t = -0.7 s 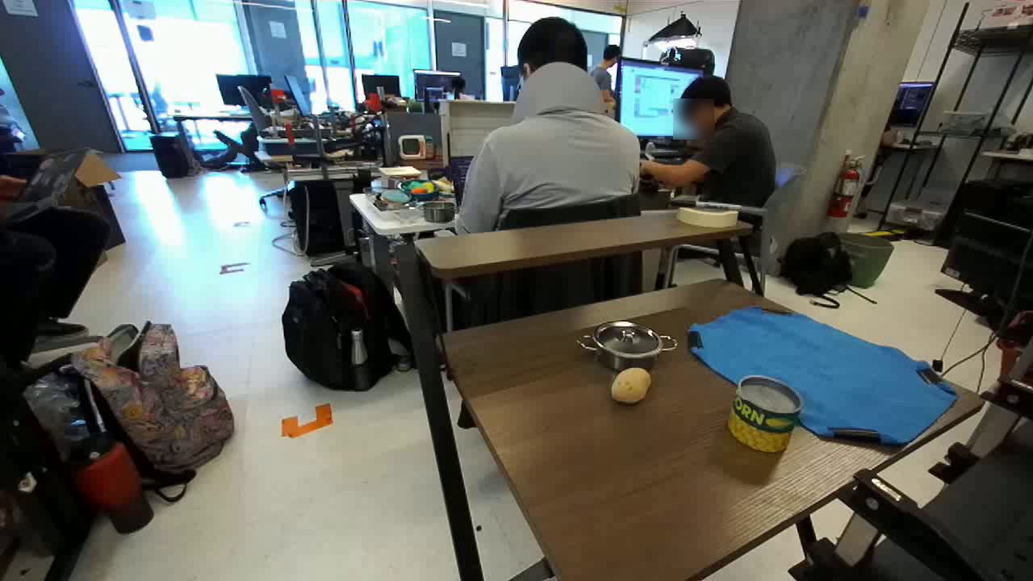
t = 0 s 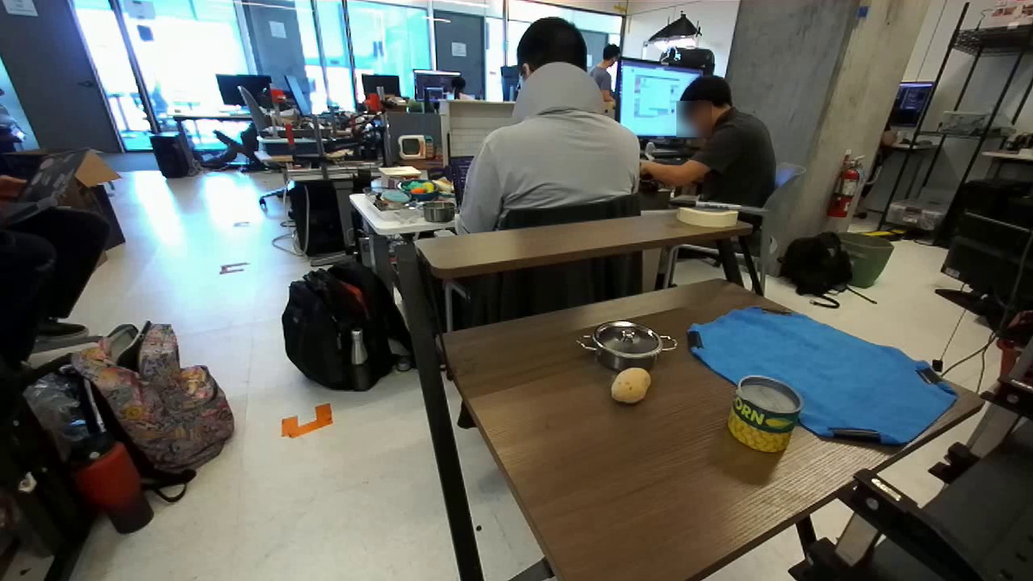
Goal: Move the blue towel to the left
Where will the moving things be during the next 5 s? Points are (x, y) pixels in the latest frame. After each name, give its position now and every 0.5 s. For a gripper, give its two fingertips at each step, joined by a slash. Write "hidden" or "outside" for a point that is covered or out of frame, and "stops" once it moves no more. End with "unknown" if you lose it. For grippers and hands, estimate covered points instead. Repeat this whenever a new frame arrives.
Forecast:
blue towel: (818, 373) (818, 373) (818, 373) (818, 373) (818, 373) (818, 373) (818, 373) (818, 373) (817, 373) (806, 373) (769, 368)
gripper: outside outside/(1031, 66) (984, 135)/(894, 136) (908, 207)/(832, 212) (878, 260)/(811, 266) (874, 297)/(808, 298) (872, 332)/(805, 325) (862, 363)/(795, 348) (856, 379)/(790, 363) (844, 385)/(778, 368) (795, 378)/(730, 363)

